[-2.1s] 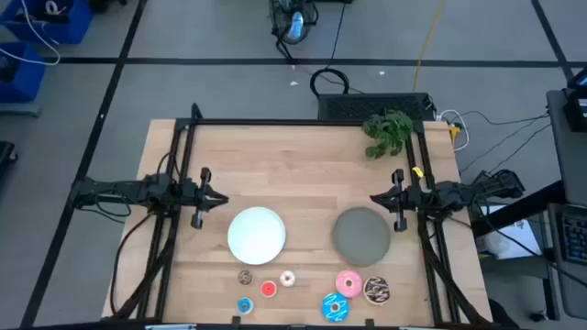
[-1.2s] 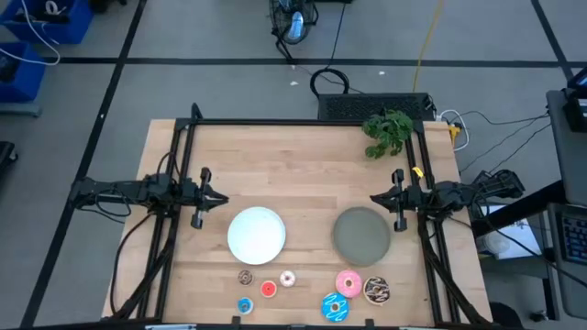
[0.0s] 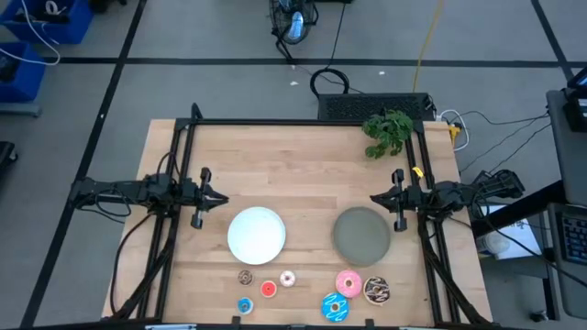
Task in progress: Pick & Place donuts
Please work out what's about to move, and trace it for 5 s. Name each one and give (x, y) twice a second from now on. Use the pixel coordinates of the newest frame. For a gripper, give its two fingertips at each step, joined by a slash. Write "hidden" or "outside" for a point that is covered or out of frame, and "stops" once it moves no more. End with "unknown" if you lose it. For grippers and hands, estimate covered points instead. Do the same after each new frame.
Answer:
robot's left gripper: (230, 199)/(230, 201) (230, 199)/(230, 201) (230, 199)/(230, 201) (230, 199)/(230, 201) (230, 199)/(230, 201) (230, 199)/(230, 201) (228, 196)/(228, 199) (228, 181)/(229, 183) (227, 179)/(227, 181) (224, 174)/(224, 176) (225, 175)/(225, 177)

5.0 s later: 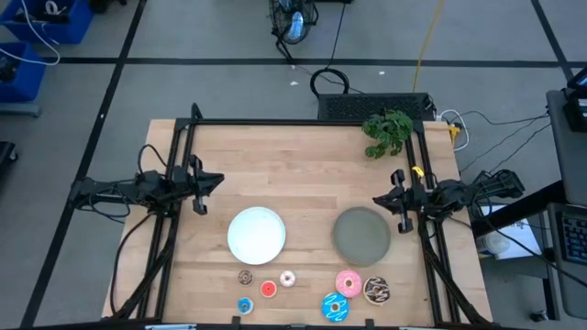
robot's right gripper: (371, 201)/(371, 201) (372, 203)/(372, 203) (367, 241)/(367, 241) (380, 282)/(380, 282) (386, 279)/(386, 279) (381, 289)/(382, 278) (380, 292)/(382, 274) (377, 292)/(380, 275) (377, 289)/(379, 274) (377, 292)/(379, 277) (377, 292)/(378, 280)

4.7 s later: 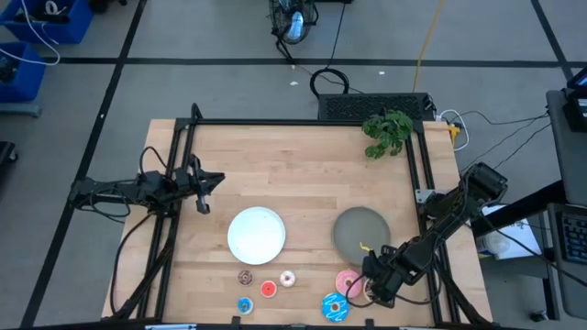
large chocolate striped donut: (376, 291) (377, 293) (377, 294) (376, 287) (374, 283) (365, 270) (349, 224) (352, 222) (356, 221) stops
robot's right gripper: (378, 290)/(380, 276) (378, 291)/(379, 285) (379, 295)/(379, 294) (377, 283)/(377, 281) (373, 278)/(373, 277) (363, 262)/(363, 261) (350, 217)/(350, 216) (352, 210)/(352, 209) (357, 218)/(357, 217) (360, 219)/(360, 216) (360, 221)/(361, 210)

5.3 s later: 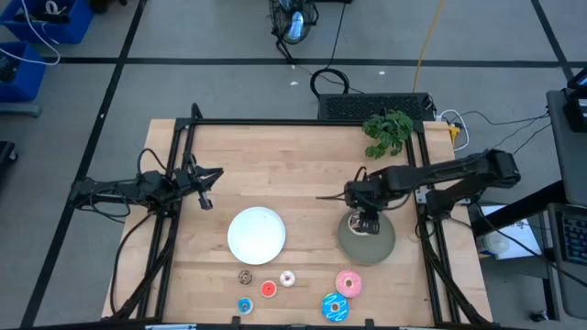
robot's right gripper: (362, 217)/(363, 207) (363, 228)/(363, 227) (351, 240)/(351, 239) (348, 244)/(348, 244) (349, 273)/(349, 273) (353, 285)/(353, 285) (350, 295)/(349, 289) (353, 300)/(347, 283) (353, 301)/(348, 286) (352, 297)/(348, 286) (356, 294)/(351, 284)

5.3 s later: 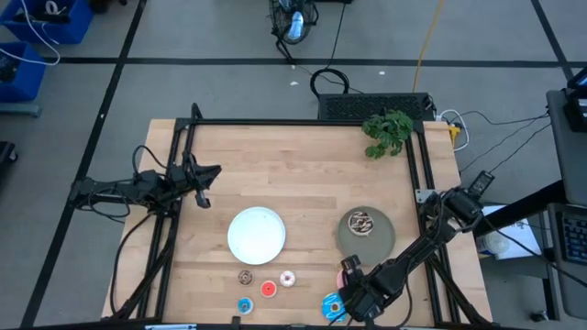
large pink donut: (349, 280) (352, 273) (354, 266) (359, 257) (374, 237) hidden hidden hidden hidden hidden hidden
robot's right gripper: (353, 293)/(350, 288) (353, 287)/(352, 285) (350, 279)/(349, 278) (365, 262)/(365, 261) (373, 241)/(373, 240) (378, 240)/(378, 239) (381, 243)/(382, 243) (375, 248)/(376, 244) (379, 257)/(382, 241) (373, 245)/(376, 231) (380, 237)/(381, 225)

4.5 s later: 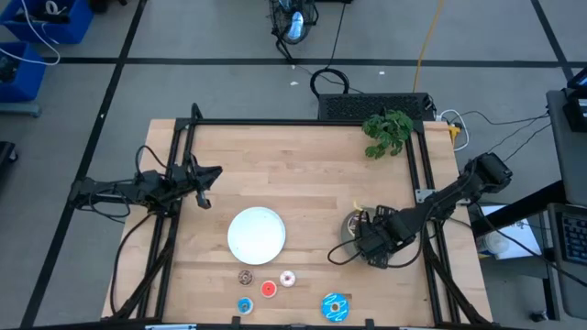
robot's right gripper: (373, 245)/(376, 231) (380, 237)/(381, 225) (383, 234)/(383, 222) (382, 238)/(382, 226) (385, 236)/(385, 227) (389, 233)/(389, 232) (387, 224)/(387, 223) (384, 227)/(385, 220) (382, 230)/(382, 217) (370, 234)/(371, 223) (339, 280)/(339, 279)

